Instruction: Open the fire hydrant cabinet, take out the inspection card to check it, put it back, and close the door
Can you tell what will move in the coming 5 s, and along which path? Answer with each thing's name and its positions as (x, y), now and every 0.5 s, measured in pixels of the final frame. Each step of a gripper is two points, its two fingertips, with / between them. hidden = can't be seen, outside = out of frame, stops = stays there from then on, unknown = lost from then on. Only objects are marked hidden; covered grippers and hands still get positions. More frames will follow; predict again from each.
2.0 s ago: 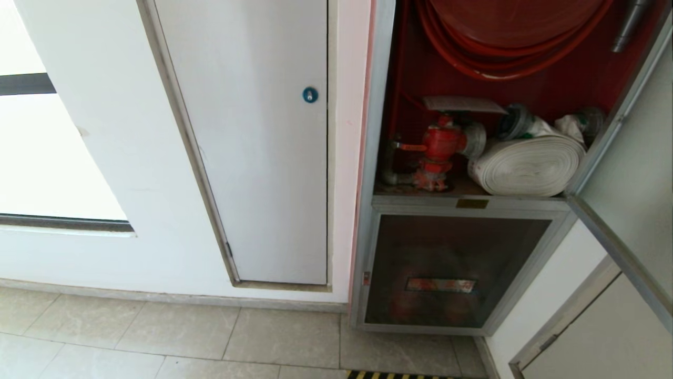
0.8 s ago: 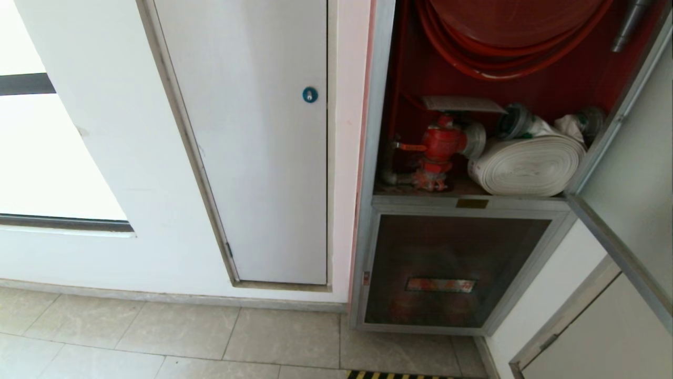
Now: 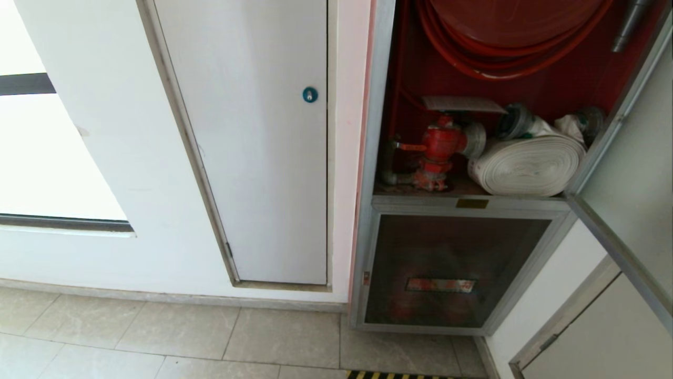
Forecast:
frosted glass cabinet door with metal frame: (638, 177) (638, 177) (638, 177) (638, 177) (638, 177) (638, 177) (638, 177) (636, 179) (635, 186) (634, 199) (629, 212)

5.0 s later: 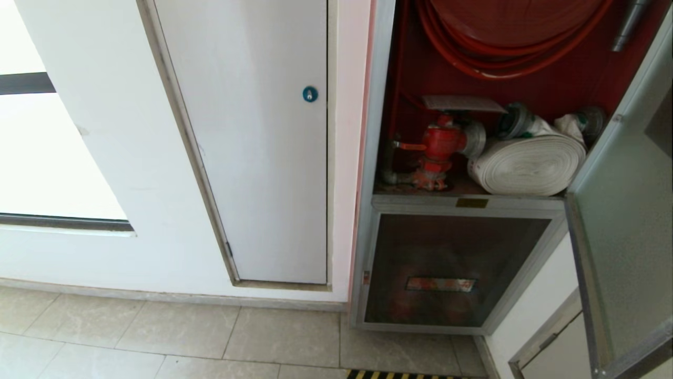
frosted glass cabinet door with metal frame: (629, 212) (607, 181) (587, 145) (579, 122) (577, 120) (576, 119) (576, 119) (576, 119) (576, 119) (573, 118) (556, 115)
black robot gripper: outside outside outside outside outside outside outside (630, 207)/(628, 212) (577, 179)/(575, 184) (537, 159)/(535, 163) (509, 140)/(508, 144)

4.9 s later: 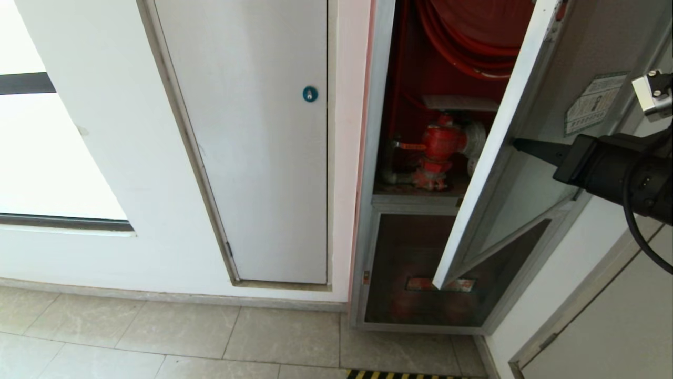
frosted glass cabinet door with metal frame: (558, 116) (538, 109) (524, 104) (516, 101) stops
black robot gripper: (513, 141)/(512, 145) (482, 133)/(481, 138) (455, 131)/(454, 135) (440, 134)/(439, 137) (451, 136)/(450, 140) (463, 139)/(461, 143) (482, 141)/(481, 145) (565, 145)/(563, 149) (643, 154)/(640, 158) outside outside

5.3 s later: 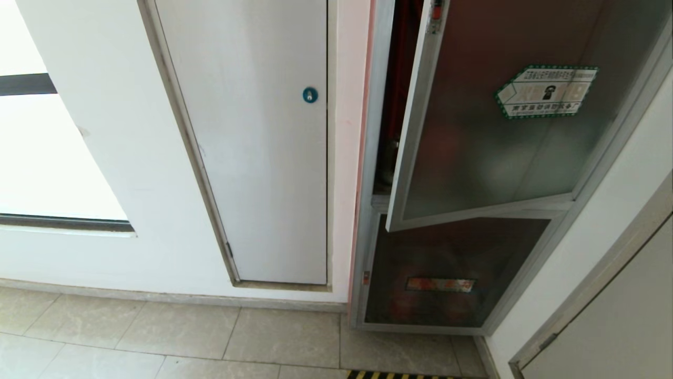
frosted glass cabinet door with metal frame: (515, 100) (515, 100) (515, 100) (515, 100) (515, 100) (515, 100) (522, 106) (539, 121) (556, 135) (569, 151) (579, 166)

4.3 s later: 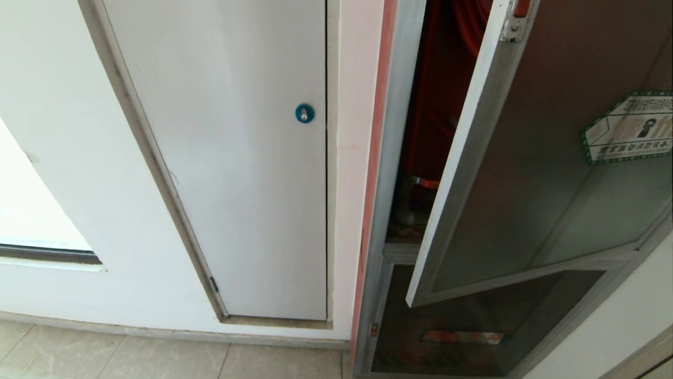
frosted glass cabinet door with metal frame: (565, 143) (574, 159) (583, 173) (583, 173) (583, 173) (583, 173) (583, 173) (581, 171) (577, 169) (574, 166) (567, 162)
black robot gripper: outside outside outside outside outside outside outside (636, 258)/(634, 263) (586, 213)/(585, 218) (536, 167)/(535, 173) (499, 139)/(498, 144)

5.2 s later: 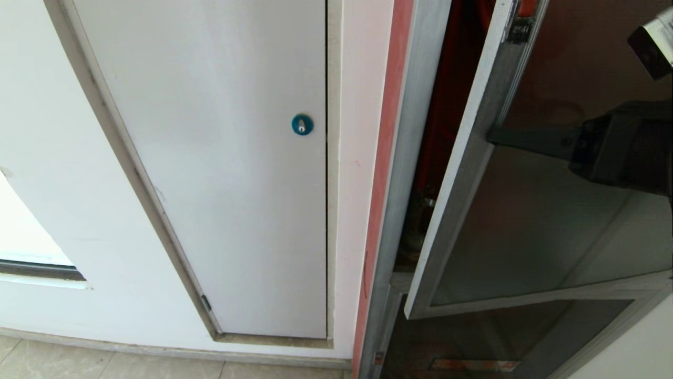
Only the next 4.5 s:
frosted glass cabinet door with metal frame: (564, 159) (554, 153) (549, 149) (547, 147) stops
black robot gripper: (489, 133)/(488, 138) (456, 112)/(455, 117) (441, 105)/(440, 110) (434, 98)/(433, 103) (429, 91)/(428, 97) (433, 89)/(432, 94) (447, 82)/(446, 87) (456, 80)/(455, 86) (468, 65)/(467, 70) (490, 22)/(489, 28)

